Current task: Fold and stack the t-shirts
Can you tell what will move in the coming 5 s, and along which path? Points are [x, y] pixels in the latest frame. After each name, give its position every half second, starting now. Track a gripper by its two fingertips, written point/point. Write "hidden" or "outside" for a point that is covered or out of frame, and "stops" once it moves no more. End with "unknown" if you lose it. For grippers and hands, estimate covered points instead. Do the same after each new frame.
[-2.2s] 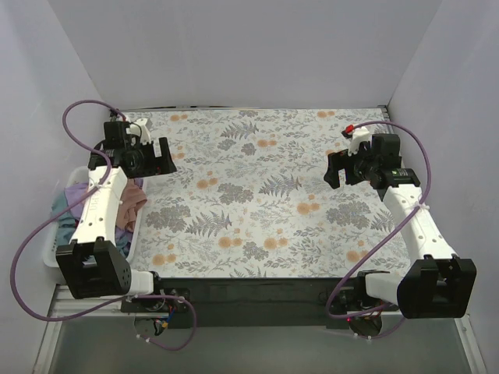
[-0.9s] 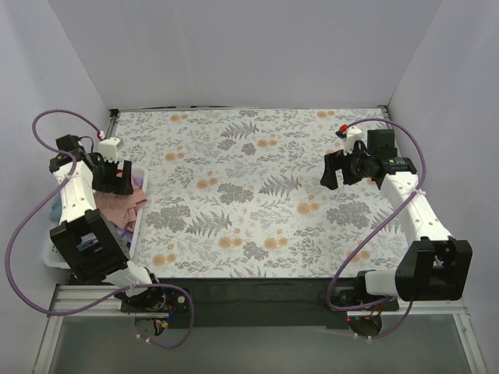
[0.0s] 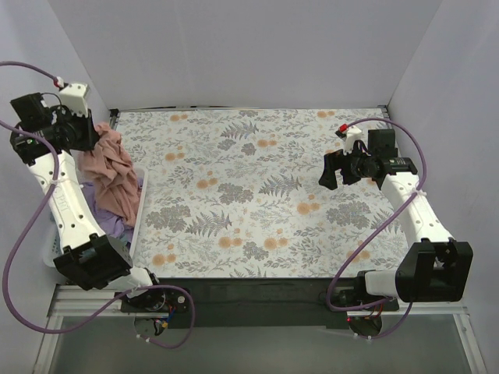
pink t-shirt: [113, 175] [171, 109] [241, 117] [236, 160] [219, 189] [223, 190] [239, 196] stops
robot's left gripper: [96, 136]/[99, 136] [166, 62]/[169, 63] [221, 34]/[223, 36] [186, 156]/[201, 155] [177, 180]/[196, 181] [177, 190]/[196, 192] [178, 195]/[197, 197] [185, 176]/[203, 179] [189, 175]/[206, 176] [189, 174]/[206, 176] [191, 162]/[208, 164]
robot's right gripper: [320, 181]/[340, 172] [320, 179]/[341, 170] [326, 176]/[347, 167] [330, 179]/[352, 170] [293, 180]/[309, 169] [279, 181]/[290, 173] [318, 205]/[318, 205] [327, 203]/[334, 192] [319, 214]/[323, 206] [320, 207]/[320, 206] [320, 189]/[320, 189]

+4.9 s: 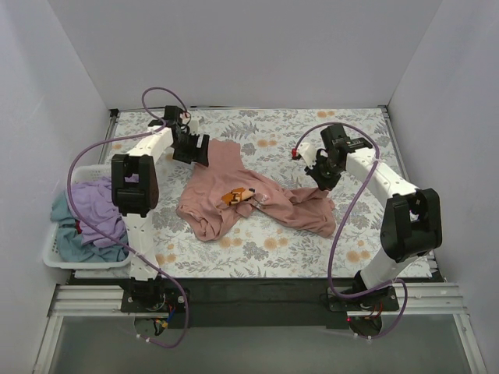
pink t-shirt: [242, 196] [243, 196] [249, 184] [253, 146] [251, 131] [257, 125] [264, 68] [259, 152] [259, 163] stops
robot's left gripper: [192, 163]/[209, 165] [204, 150]/[214, 152] [204, 139]/[205, 139] [149, 101]/[151, 101] [107, 57]/[110, 57] [143, 30]/[145, 30] [126, 26]/[129, 27] [183, 205]/[187, 212] [183, 207]/[190, 219] [194, 201]/[202, 204] [198, 204]/[200, 205]
robot's right gripper: [321, 188]/[321, 188] [323, 183]/[323, 183] [333, 161]/[333, 161] [371, 121]/[371, 121] [425, 59]/[425, 59] [380, 50]/[380, 50] [407, 41]/[407, 41] [350, 194]/[355, 184] [342, 211]/[351, 194] [330, 212]/[338, 207] [332, 216]/[339, 212]

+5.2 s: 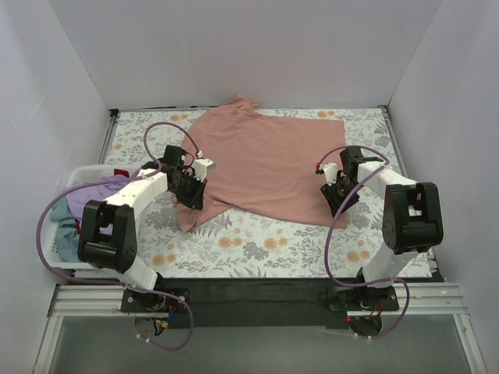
pink t-shirt: [259, 164] [258, 166] [256, 169] [253, 185] [251, 200] [253, 209] [254, 214] stops
robot's left gripper: [202, 208]/[203, 209] [197, 221]/[202, 231] [187, 197]/[191, 199] [183, 243]/[185, 246] [191, 207]/[194, 208] [187, 224]/[190, 226] [197, 151]/[211, 156] [199, 140]/[214, 140] [197, 138]/[212, 138] [197, 136]/[213, 136] [193, 141]/[208, 142]
robot's right gripper: [334, 216]/[341, 211] [345, 211]/[353, 205] [336, 209]/[341, 205] [350, 231]/[354, 226] [337, 211]/[340, 208] [347, 230]/[349, 227] [331, 176]/[337, 168] [325, 149]/[332, 143] [325, 149]/[333, 141] [328, 148]/[328, 148] [328, 148]/[328, 148]

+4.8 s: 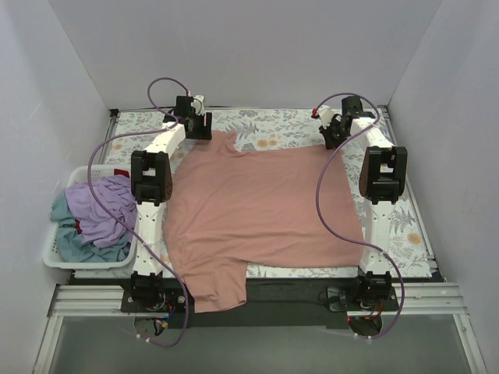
robot's left gripper: [195, 137]/[210, 138] [194, 144]/[207, 146] [202, 138]/[203, 138] [201, 138]/[202, 138] [201, 127]/[202, 127] [197, 138]/[198, 139] [195, 163]/[196, 163] [191, 178]/[193, 178] [190, 167]/[191, 167] [188, 186]/[189, 186] [188, 193]/[189, 194]
robot's right gripper: [328, 148]/[328, 148] [329, 148]/[329, 148] [331, 147]/[331, 147] [339, 148]/[339, 148] [343, 147]/[343, 147] [346, 156]/[346, 156] [346, 177]/[346, 177] [344, 187]/[344, 187] [345, 176]/[345, 176] [345, 187]/[345, 187] [345, 191]/[345, 191]

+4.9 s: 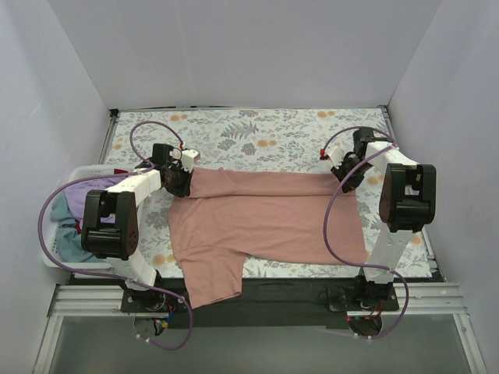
robot's left gripper: [188, 193]/[189, 194] [190, 168]/[198, 173] [192, 177]/[201, 180] [193, 180]/[198, 182] [199, 186]/[200, 187] [197, 215]/[199, 221] [206, 182]/[217, 189] [213, 185]/[219, 188] [223, 206]/[224, 207] [216, 186]/[222, 191] [211, 186]/[219, 190]
robot's right gripper: [345, 191]/[345, 191] [347, 191]/[349, 188] [348, 195]/[351, 191] [348, 195]/[350, 190] [347, 195]/[350, 191] [348, 194]/[350, 190] [344, 193]/[350, 184] [342, 198]/[348, 190] [347, 204]/[350, 198] [351, 206]/[353, 203] [353, 213]/[356, 208]

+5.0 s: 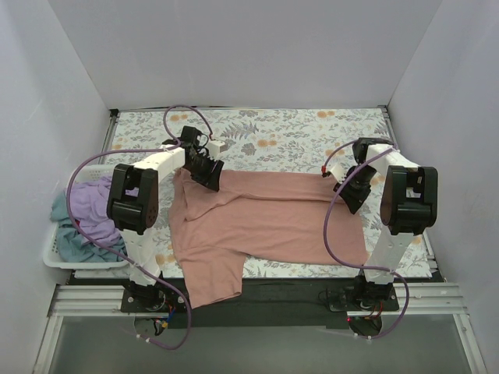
pink t-shirt: [257, 224] [257, 224] [257, 224] [257, 224] [258, 216] [261, 197] [261, 191] stops
robot's left gripper: [211, 186]/[219, 190] [221, 192]/[222, 192] [224, 222]/[228, 227] [207, 181]/[215, 183] [190, 191]/[198, 191] [194, 163]/[203, 163] [190, 161]/[205, 171] [205, 202]/[216, 214] [199, 207]/[211, 220] [199, 222]/[205, 234] [198, 229]/[203, 242]
robot's right gripper: [353, 213]/[356, 208] [353, 207]/[356, 202] [352, 204]/[356, 199] [344, 191]/[348, 187] [343, 198]/[348, 193] [340, 165]/[347, 159] [347, 172]/[356, 160] [353, 218]/[357, 208] [354, 223]/[357, 215] [358, 217]/[358, 217] [358, 217]/[358, 217]

